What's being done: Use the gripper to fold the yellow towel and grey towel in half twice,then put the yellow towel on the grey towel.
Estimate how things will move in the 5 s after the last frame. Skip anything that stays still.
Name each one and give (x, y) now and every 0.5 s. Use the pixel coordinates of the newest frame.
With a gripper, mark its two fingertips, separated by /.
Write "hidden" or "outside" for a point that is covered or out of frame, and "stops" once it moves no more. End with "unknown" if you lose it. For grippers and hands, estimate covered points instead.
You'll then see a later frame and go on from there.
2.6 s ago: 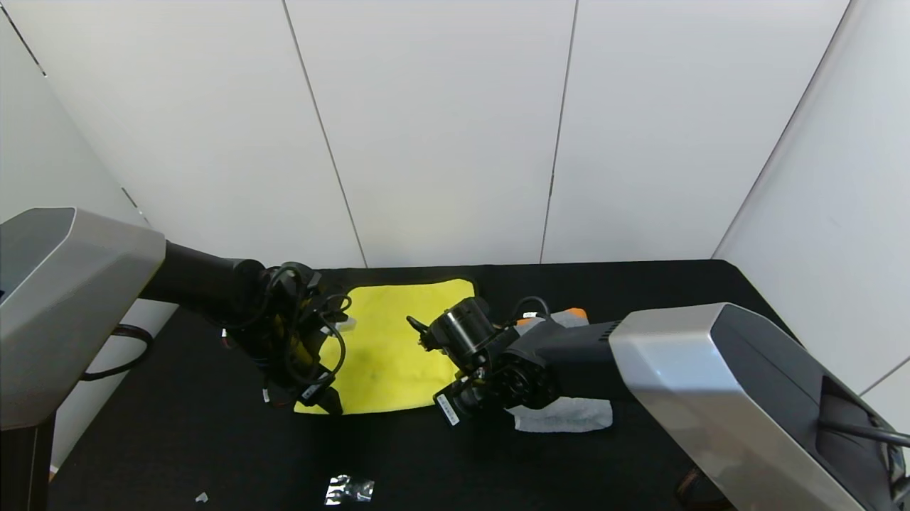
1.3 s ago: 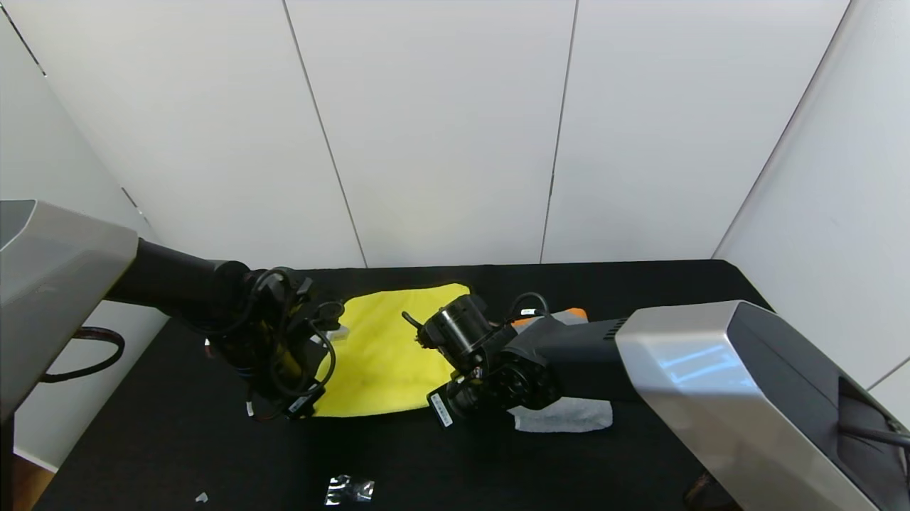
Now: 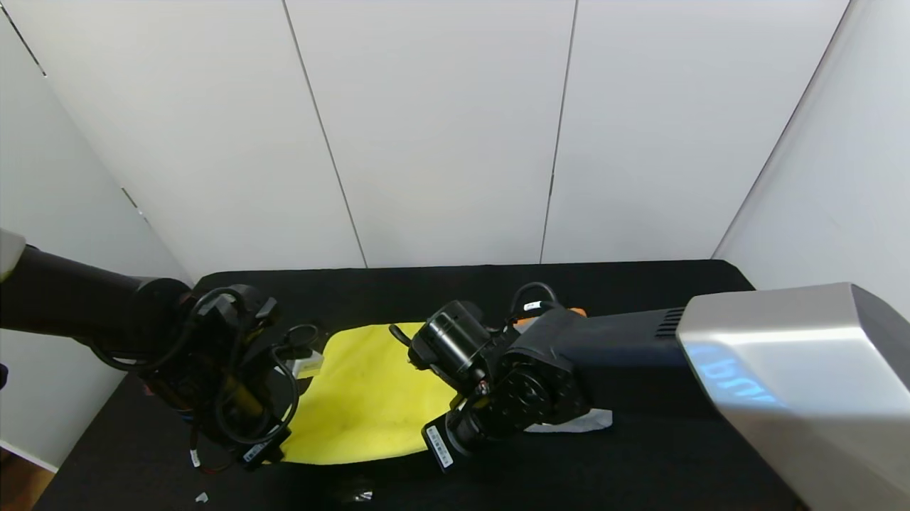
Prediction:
yellow towel: (378, 392) (380, 376) (385, 361) stops
robot's left gripper: (269, 454)/(272, 457) (278, 427)/(281, 429) (289, 393)/(293, 395) (293, 378)/(296, 379) (294, 375)/(309, 381) (282, 370)/(316, 384) (276, 376)/(319, 389) (270, 382)/(321, 386) (267, 385)/(319, 385) (264, 389)/(318, 384) (279, 388)/(331, 376)
robot's right gripper: (455, 442)/(459, 439) (448, 406)/(453, 404) (457, 370)/(461, 369) (460, 352)/(463, 351) (453, 352)/(471, 347) (440, 356)/(480, 345) (434, 357)/(482, 343) (436, 358)/(489, 341) (437, 364)/(493, 346) (447, 370)/(505, 351) (457, 367)/(516, 348)

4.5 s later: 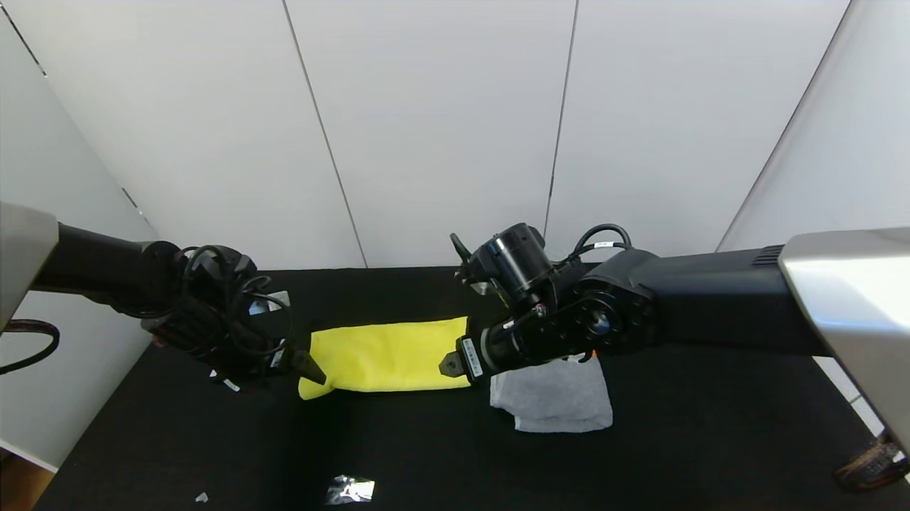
yellow towel: (390, 356) (390, 356) (390, 356) (390, 356) (390, 356) (389, 357) (378, 359) (366, 362) (358, 363) (361, 364) (375, 365)
robot's left gripper: (265, 389)/(319, 384) (281, 388)/(332, 375) (284, 387)/(333, 372) (295, 382)/(342, 367) (306, 378)/(337, 368) (320, 374)/(323, 373) (319, 371)/(322, 370) (296, 368)/(299, 368) (274, 359)/(277, 360) (296, 351)/(299, 352) (330, 351)/(333, 352)

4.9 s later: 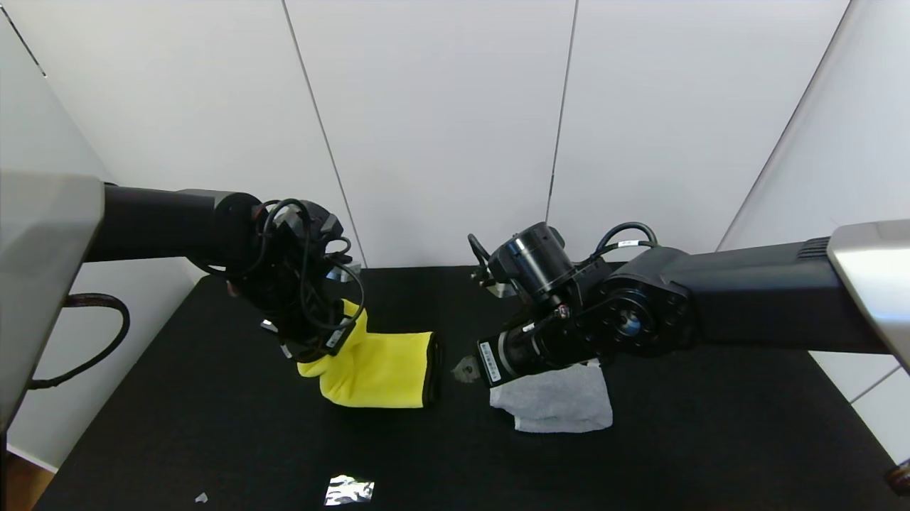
yellow towel: (374, 365) (379, 366) (384, 367) (388, 368) stops
robot's left gripper: (326, 350)/(329, 351) (353, 359)/(356, 360) (376, 370)/(379, 371) (381, 371)/(396, 376) (372, 358)/(413, 368) (350, 341)/(403, 350) (322, 340)/(381, 348) (295, 334)/(357, 344) (283, 346)/(343, 366) (314, 359)/(372, 375) (333, 366)/(390, 380)
robot's right gripper: (462, 375)/(521, 355) (462, 374)/(522, 354) (462, 374)/(522, 355) (462, 374)/(521, 355) (461, 375)/(521, 356) (462, 377)/(521, 357) (445, 363)/(505, 352) (442, 371)/(502, 359) stops

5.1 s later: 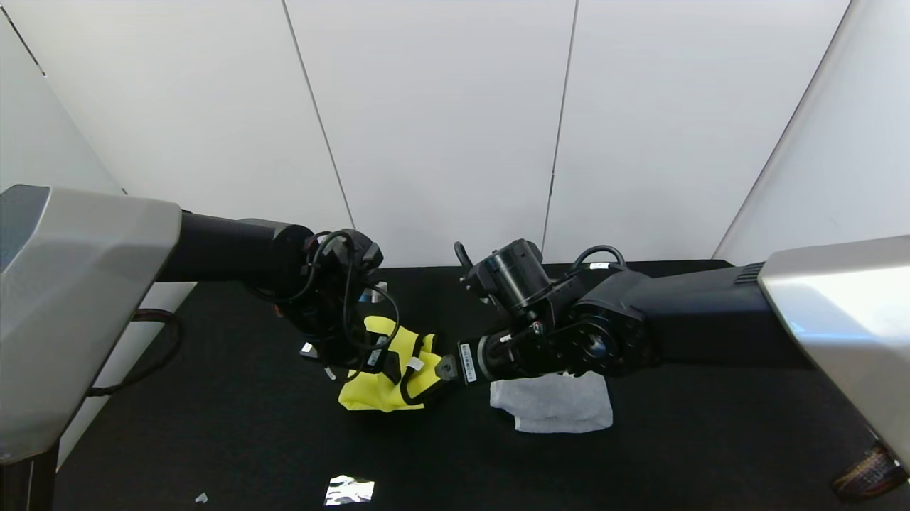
robot's left gripper: (335, 366)/(392, 380) (341, 353)/(398, 359) (328, 338)/(387, 343) (321, 329)/(381, 333) stops
robot's right gripper: (442, 371)/(502, 359) (433, 367)/(495, 358) (428, 367)/(490, 360) (419, 349)/(481, 348) (402, 360)/(463, 356) (382, 385)/(443, 378) (383, 394)/(443, 385) (381, 400)/(438, 390) (405, 396)/(419, 394) (411, 392)/(416, 391) (413, 373)/(418, 371)

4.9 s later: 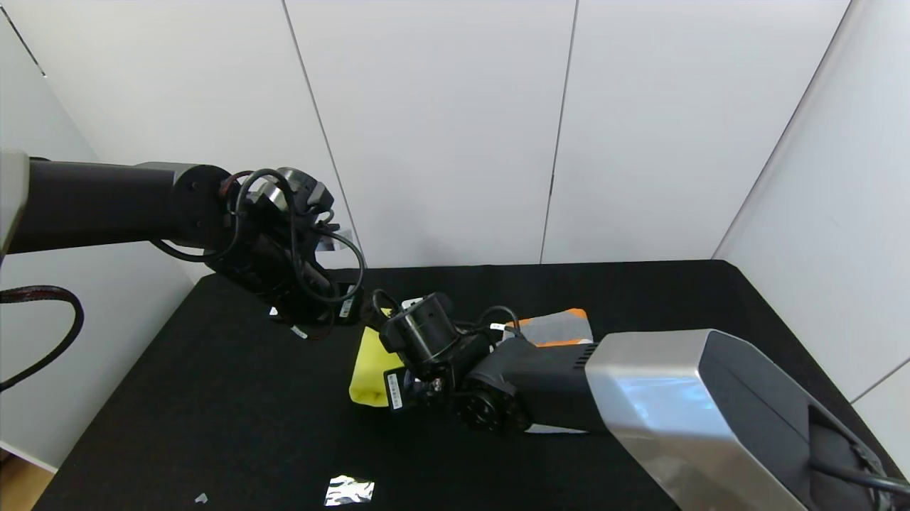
yellow towel: (402, 359) (423, 340) (456, 305) (497, 305) (532, 315) (544, 336) (547, 351) stops
robot's right gripper: (412, 377)/(417, 375) (429, 348)/(434, 346) (461, 312)/(466, 309) (502, 295)/(507, 292) (542, 311)/(546, 308) (557, 335)/(561, 332) (549, 371)/(554, 368) (549, 377)/(563, 367) (554, 370)/(592, 346) (557, 347)/(608, 321) (549, 356)/(601, 332)

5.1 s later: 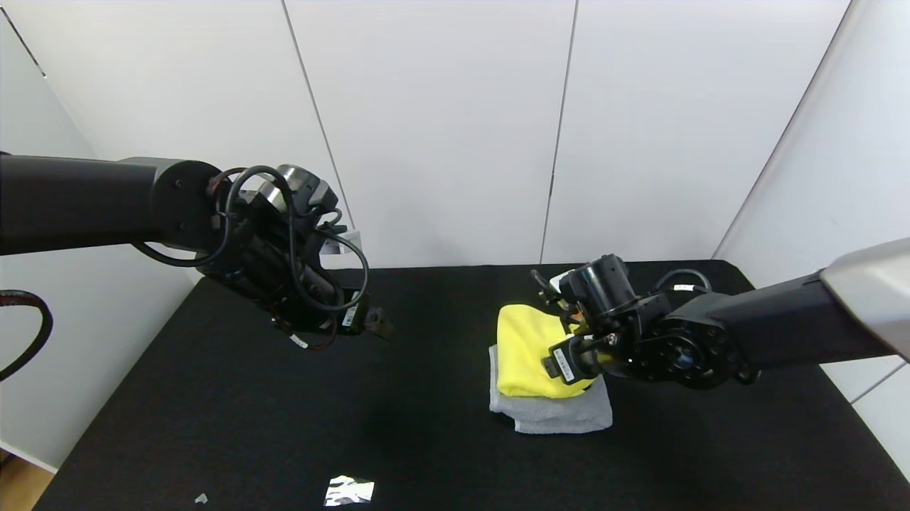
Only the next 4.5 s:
robot's left gripper: (326, 333)/(388, 340) (327, 334)/(388, 340) (316, 319)/(381, 324) (284, 316)/(353, 326) (188, 349)/(264, 372) (16, 452)/outside outside outside outside outside
robot's right gripper: (549, 360)/(601, 336) (551, 364)/(603, 341) (553, 329)/(614, 314) (617, 338)/(691, 324) (754, 372)/(844, 363) outside outside stops

